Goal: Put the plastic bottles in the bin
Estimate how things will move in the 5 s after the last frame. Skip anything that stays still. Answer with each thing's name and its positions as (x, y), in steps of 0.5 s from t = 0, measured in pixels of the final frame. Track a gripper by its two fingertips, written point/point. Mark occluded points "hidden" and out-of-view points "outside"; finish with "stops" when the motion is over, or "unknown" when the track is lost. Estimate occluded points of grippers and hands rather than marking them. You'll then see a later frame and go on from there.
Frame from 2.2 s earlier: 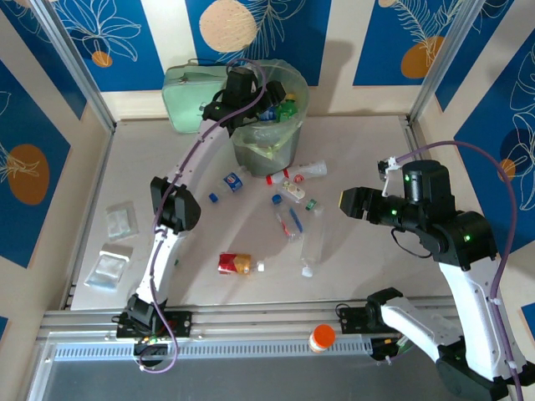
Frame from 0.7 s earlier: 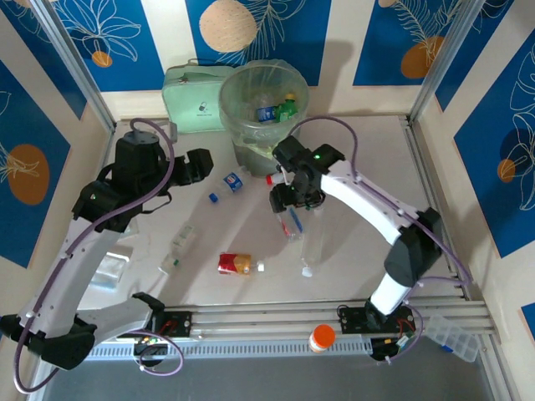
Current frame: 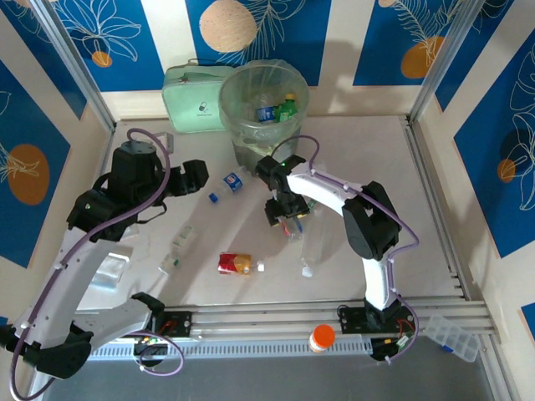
blue-capped bottle with red and blue label: (288, 218) (283, 214) (278, 209) (279, 161) (270, 104) (263, 94) (261, 107) (260, 112) stops
robot's left gripper: (177, 172)/(203, 168) (175, 173)/(202, 169) (175, 173)/(202, 170) (174, 170)/(201, 166) (171, 170)/(198, 166) (172, 171)/(200, 167) (173, 172)/(201, 167) (173, 173)/(201, 168) (174, 171)/(202, 168) (190, 180)/(217, 177) (201, 178)/(226, 173)
robot's right gripper: (279, 223)/(299, 216) (282, 227)/(297, 221) (280, 222)/(295, 215) (274, 194)/(290, 188) (260, 106)/(276, 109) (259, 104)/(272, 109) (250, 107)/(266, 114) (253, 101)/(269, 109) (264, 79)/(280, 83) (278, 152)/(296, 152) (306, 188)/(326, 189)

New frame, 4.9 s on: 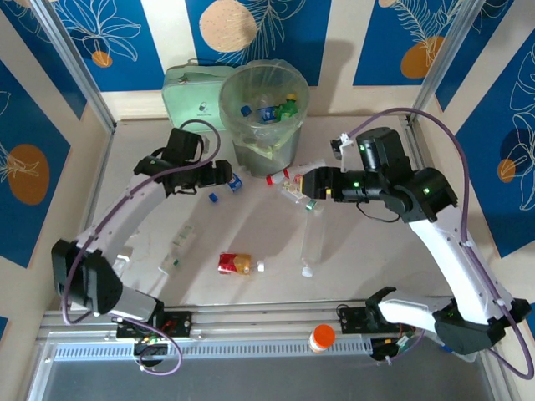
blue-capped bottle with blue label: (231, 184) (231, 184) (235, 186) (238, 188) (235, 188) (229, 171) (234, 127) (256, 95) (265, 95) (270, 100) (275, 104)
robot's left gripper: (201, 178)/(226, 174) (211, 181)/(233, 174) (221, 183)/(242, 178) (234, 192)/(249, 189) (232, 195)/(245, 192) (225, 180)/(237, 177) (229, 118)/(241, 114) (261, 80)/(272, 75) (274, 94)/(285, 87) (275, 95)/(292, 84) (254, 77)/(275, 68)
robot's right gripper: (303, 184)/(322, 186) (318, 193)/(339, 197) (320, 197)/(340, 202) (319, 197)/(338, 202) (321, 197)/(341, 202) (323, 195)/(342, 199) (324, 193)/(344, 197) (335, 203)/(354, 208) (339, 210)/(360, 213) (341, 210)/(363, 212) (332, 193)/(353, 196)

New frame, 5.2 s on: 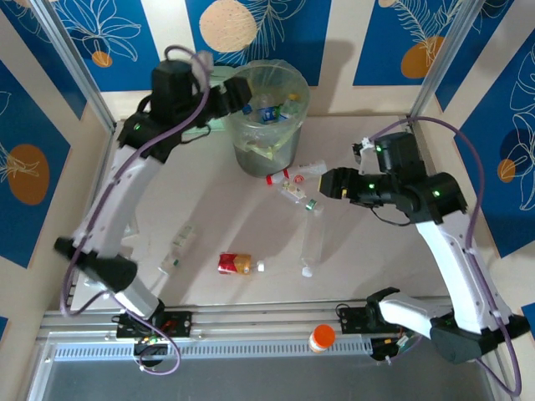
bottle with red and gold label: (240, 264) (240, 264) (240, 264) (240, 264) (239, 265) (240, 261) (244, 234) (249, 196) (254, 133) (258, 84) (251, 92)
robot's left gripper: (227, 97)/(250, 88) (184, 173)/(209, 167) (134, 211)/(165, 203) (125, 213)/(158, 206) (124, 213)/(158, 206) (129, 208)/(163, 202) (133, 210)/(168, 204) (154, 197)/(184, 190) (164, 187)/(191, 180) (170, 186)/(197, 180) (164, 189)/(191, 183)
robot's right gripper: (323, 185)/(343, 190) (302, 194)/(324, 197) (242, 254)/(259, 230) (235, 268)/(247, 243) (231, 273)/(244, 252) (234, 261)/(244, 249) (237, 253)/(248, 243) (243, 186)/(257, 178) (269, 73)/(285, 74) (252, 79)/(266, 86) (239, 89)/(255, 96)

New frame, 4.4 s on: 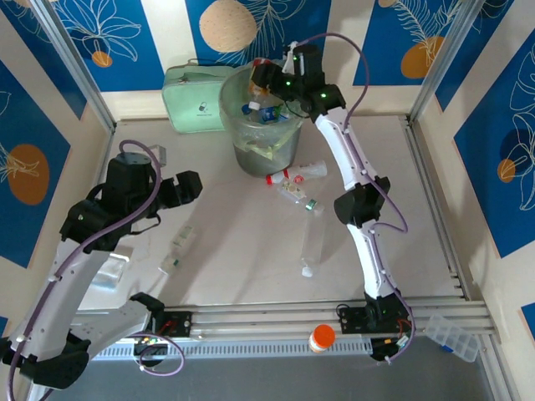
bottle with red and gold label: (259, 83) (252, 91) (245, 99) (240, 105) stops
clear tea bottle with white label: (178, 249) (178, 249) (178, 249) (178, 249) (178, 249) (178, 249) (180, 249) (183, 246) (188, 207) (213, 131) (247, 80)
robot's left gripper: (169, 186)/(196, 179) (166, 188)/(192, 182) (158, 191)/(186, 185) (155, 202)/(186, 196) (155, 241)/(187, 233) (163, 242)/(193, 233) (171, 247)/(197, 240) (179, 247)/(195, 242) (180, 213)/(195, 206) (198, 126)/(212, 118) (247, 73)/(258, 65)
robot's right gripper: (255, 75)/(268, 81) (241, 86)/(256, 93) (242, 90)/(259, 97) (258, 61)/(278, 67) (254, 156)/(278, 150) (279, 183)/(301, 177) (292, 193)/(313, 189) (292, 196)/(311, 195) (303, 191)/(322, 191) (315, 189)/(335, 192) (327, 194)/(346, 198)

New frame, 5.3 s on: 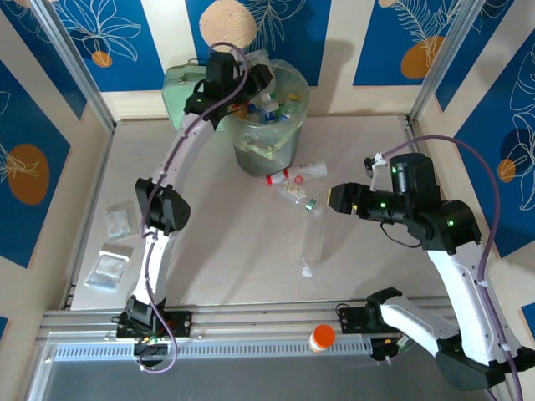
clear tea bottle with white label: (263, 81) (269, 87) (274, 93) stops
clear tea bottle with green neck band: (298, 195) (298, 196) (298, 196) (298, 196) (298, 196) (298, 196) (297, 197) (294, 197) (291, 198) (292, 195) (290, 185)
robot's left gripper: (260, 83)/(271, 75) (268, 94)/(282, 83) (264, 94)/(282, 81) (240, 72)/(261, 62) (202, 145)/(225, 137) (180, 174)/(206, 166) (172, 183)/(199, 176) (172, 185)/(200, 179) stops
robot's right gripper: (331, 196)/(351, 200) (333, 202)/(354, 203) (332, 202)/(353, 202) (327, 196)/(348, 197) (315, 193)/(336, 199) (294, 193)/(321, 187) (285, 198)/(308, 190) (277, 200)/(296, 192) (280, 202)/(298, 194) (284, 196)/(298, 190) (281, 182)/(295, 174)

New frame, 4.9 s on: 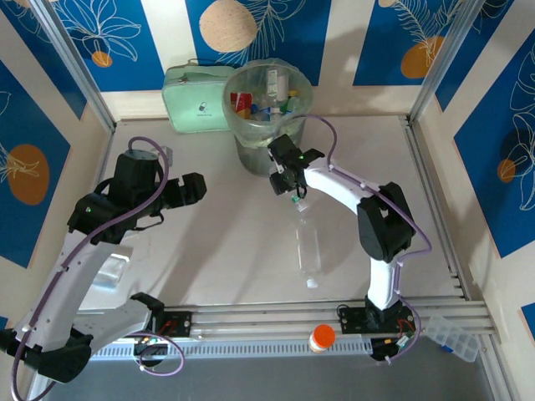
clear tea bottle with green neck band: (289, 186) (292, 179) (297, 123) (285, 71) (267, 92) (259, 110) (256, 112) stops
robot's left gripper: (172, 189)/(200, 183) (171, 188)/(200, 182) (178, 180)/(204, 175) (180, 180)/(207, 175) (179, 184)/(206, 178) (183, 183)/(211, 177) (203, 181)/(230, 179) (252, 201)/(279, 205) (284, 217)/(314, 219) (290, 241)/(319, 242) (292, 241)/(310, 242)
robot's right gripper: (281, 186)/(295, 179) (281, 178)/(296, 169) (287, 119)/(304, 115) (274, 61)/(287, 65) (259, 85)/(272, 88) (259, 81)/(277, 85) (284, 55)/(305, 59) (321, 141)/(345, 145) (351, 195)/(376, 203) (357, 210)/(381, 217) (353, 214)/(378, 218)

